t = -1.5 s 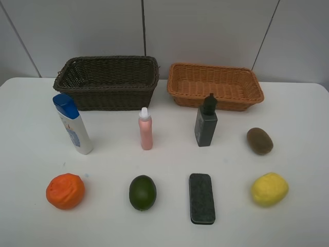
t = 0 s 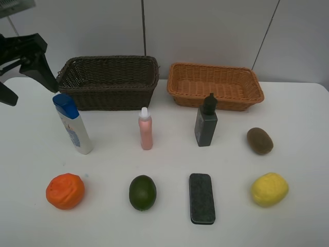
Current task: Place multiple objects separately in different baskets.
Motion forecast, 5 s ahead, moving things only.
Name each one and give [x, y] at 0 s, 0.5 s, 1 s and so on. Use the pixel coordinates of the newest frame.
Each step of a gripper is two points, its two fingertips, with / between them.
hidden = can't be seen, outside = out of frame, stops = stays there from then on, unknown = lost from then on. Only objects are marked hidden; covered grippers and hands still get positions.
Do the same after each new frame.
white shampoo bottle with blue cap: [72, 124] [73, 124] [73, 125] [76, 107] [75, 35] [92, 57] [79, 80] stops
pink bottle with white cap: [145, 130] [145, 130] [145, 130] [145, 130] [145, 130] [145, 130] [145, 130] [145, 130] [145, 130] [145, 130] [146, 114]
left gripper: [15, 104]/[56, 92] [35, 116]/[68, 105] [55, 127]/[79, 118] [63, 111]/[83, 106] [62, 38]/[79, 35] [81, 57]/[95, 56] [76, 57]/[97, 54] [86, 24]/[112, 17] [111, 95]/[141, 95] [127, 121]/[150, 122] [138, 119]/[154, 119]

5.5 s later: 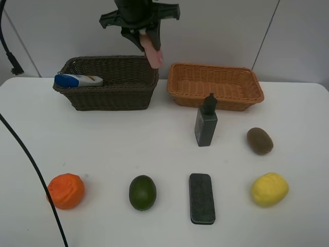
pink bottle with white cap: [150, 48] [112, 68] [102, 74] [102, 74] [102, 74] hidden hidden hidden hidden [102, 74] [102, 74]
dark green lime: [142, 192] [142, 192] [142, 192] [142, 192] [142, 192] [142, 192] [143, 192] [143, 192] [152, 163] [180, 72] [196, 78]
left gripper: [143, 51]/[158, 50] [103, 62]/[118, 61] [97, 72]/[125, 71] [107, 90]/[141, 91] [114, 149]/[151, 156] [123, 180]/[160, 187] [127, 187]/[161, 194] [129, 191]/[160, 198] [139, 165]/[167, 170] [169, 74]/[193, 74] [176, 69]/[202, 70]

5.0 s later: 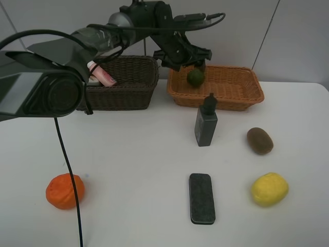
dark green lime: [195, 78] [204, 78] stops
orange fruit: [65, 191] [65, 191] [65, 191] [65, 191] [65, 191] [65, 191] [65, 191] [95, 157] [153, 93] [183, 71] [188, 85]
left gripper: [177, 70]/[203, 71] [167, 62]/[197, 63] [122, 71]/[158, 76] [50, 154]/[59, 170] [59, 179]/[66, 199] [64, 183]/[71, 201] [62, 190]/[68, 211] [90, 157]/[100, 174] [143, 93]/[164, 103] [170, 67]/[195, 73] [151, 63]/[178, 68]

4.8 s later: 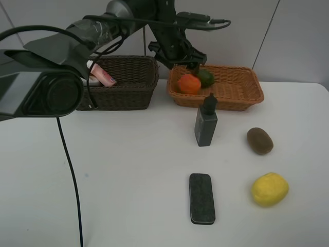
left gripper: [170, 68]/[196, 74] [129, 56]/[160, 62] [108, 50]/[141, 55] outside outside outside outside outside outside outside outside
right gripper: outside outside outside outside outside outside outside outside outside [270, 128]/[308, 131] [256, 136]/[289, 137]

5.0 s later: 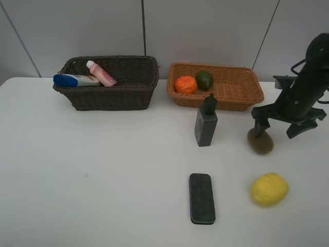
brown kiwi: [260, 141] [270, 140] [269, 106] [257, 77] [229, 77] [221, 78] stops
yellow lemon: [269, 189] [269, 189] [269, 189] [269, 189] [269, 189] [269, 189] [269, 189] [269, 189] [269, 189] [270, 190] [273, 184]
right gripper: [256, 136]/[289, 137] [255, 148]/[282, 148] [254, 113]/[281, 112] [243, 83]/[267, 82] [237, 83]/[265, 84] [254, 88]/[290, 90] [281, 152]/[321, 157] [275, 177]/[316, 182] [259, 181]/[300, 187] [253, 185]/[291, 192] [254, 183]/[291, 186]

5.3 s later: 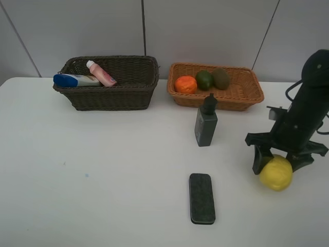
yellow lemon: [276, 172] [260, 94] [241, 88] [240, 87] stops
dark gray square bottle: [206, 122] [206, 122] [206, 122] [206, 122] [206, 122] [206, 122] [207, 121] [211, 111] [211, 95] [153, 29] [141, 52]
right gripper: [256, 173]/[292, 171] [244, 94]/[273, 91] [231, 79]/[258, 80] [238, 72]/[271, 75] [231, 88]/[268, 90] [206, 112]/[240, 110] [196, 124]/[227, 121] [202, 111]/[227, 108] [203, 93]/[222, 91] [147, 27]/[163, 31] [132, 54]/[144, 57]

